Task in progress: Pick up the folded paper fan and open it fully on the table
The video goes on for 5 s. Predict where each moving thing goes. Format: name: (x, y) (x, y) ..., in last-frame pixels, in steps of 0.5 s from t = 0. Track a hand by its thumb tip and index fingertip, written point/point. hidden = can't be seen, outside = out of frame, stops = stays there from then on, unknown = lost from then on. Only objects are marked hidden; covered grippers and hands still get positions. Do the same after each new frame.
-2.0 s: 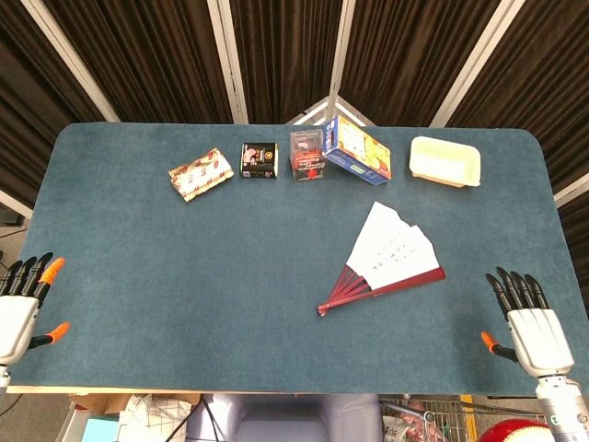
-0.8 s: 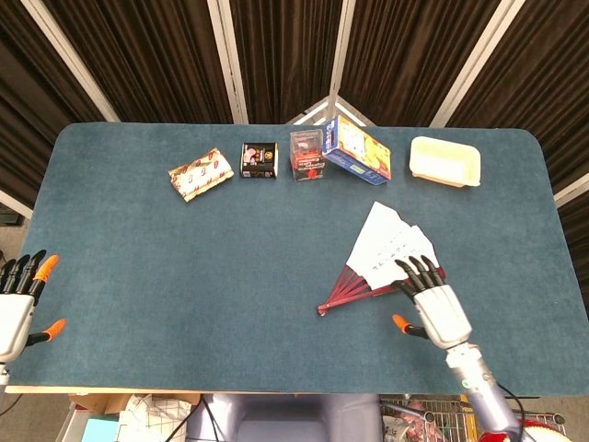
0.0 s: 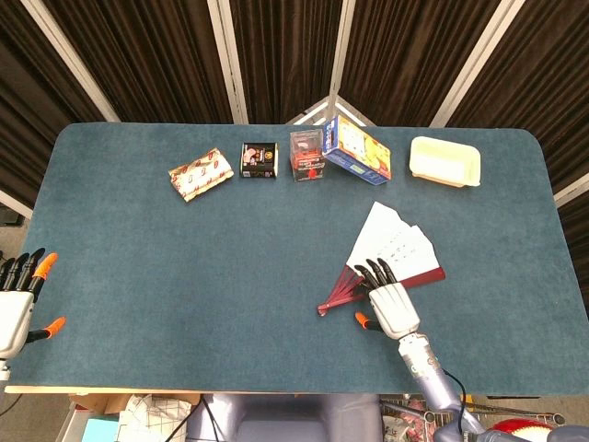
white paper fan with red ribs: (387, 258) (387, 258) (387, 258) (387, 258) (383, 256) (373, 250) (362, 233) (352, 244) (341, 252) (322, 253) (310, 256)
left robot hand: (63, 319)/(55, 254) (65, 318)/(57, 253) (66, 318)/(58, 253) (66, 317)/(58, 253) (66, 315)/(57, 251) (66, 309)/(55, 245) (74, 287)/(63, 221) (110, 247)/(110, 179) (148, 232)/(159, 176) (194, 229)/(208, 182) (236, 233)/(253, 195)
right robot hand: (357, 313)/(357, 284) (358, 303)/(359, 284) (355, 301)/(357, 289) (354, 301)/(356, 292) (348, 290)/(351, 282) (344, 261)/(351, 255) (346, 228)/(359, 232) (331, 232)/(344, 236) (321, 234)/(334, 238) (299, 238)/(315, 241) (285, 243)/(301, 247)

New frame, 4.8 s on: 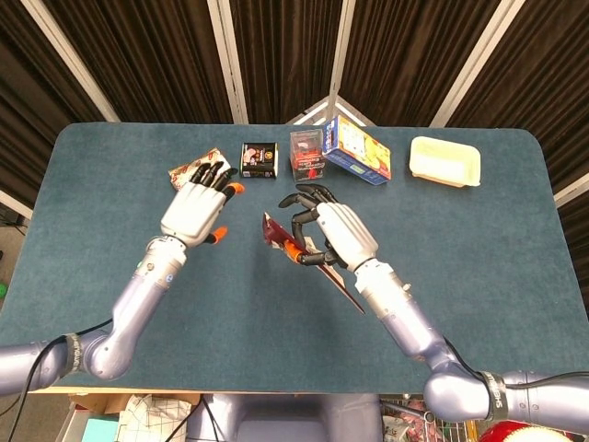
white paper fan with red ribs: (310, 257) (309, 255) (302, 263) (300, 257) (318, 226) (329, 214) (329, 227) (331, 239) (331, 249) (327, 258) (363, 278)
left robot hand: (226, 229)/(243, 190) (250, 238)/(267, 203) (254, 237)/(260, 226) (242, 231)/(244, 222) (217, 218)/(218, 209) (202, 214)/(203, 204) (206, 223)/(206, 213) (211, 233)/(211, 224) (208, 241)/(207, 234) (198, 251)/(197, 245) (181, 271)/(197, 227)
right robot hand: (286, 242)/(302, 247) (283, 243)/(299, 248) (279, 250)/(295, 255) (288, 246)/(305, 250) (328, 248)/(337, 244) (356, 253)/(363, 243) (366, 262)/(374, 253) (374, 271)/(381, 263) (378, 283)/(384, 277) (379, 301)/(384, 293) (392, 334)/(389, 322)

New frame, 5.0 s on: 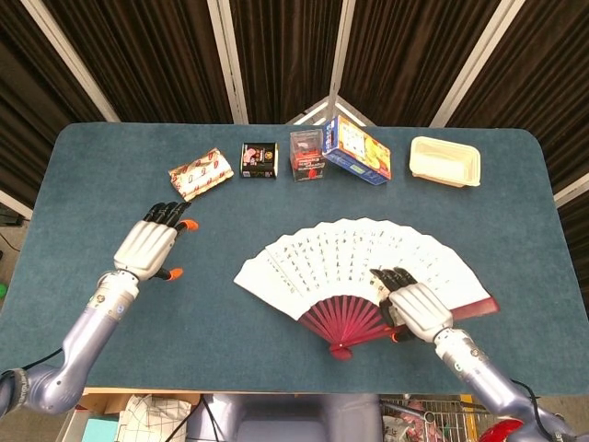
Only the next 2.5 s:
white paper fan with red ribs: (363, 278) (380, 289) (395, 295) (400, 293) (403, 284) (389, 285)
left robot hand: (181, 271)/(197, 227) (162, 276)/(177, 222) (144, 283)/(158, 223) (135, 284)/(148, 222) stops
right robot hand: (392, 334)/(389, 322) (421, 341)/(414, 322) (442, 347)/(425, 311) (445, 337)/(417, 288) (440, 324)/(413, 272) (440, 319)/(412, 265)

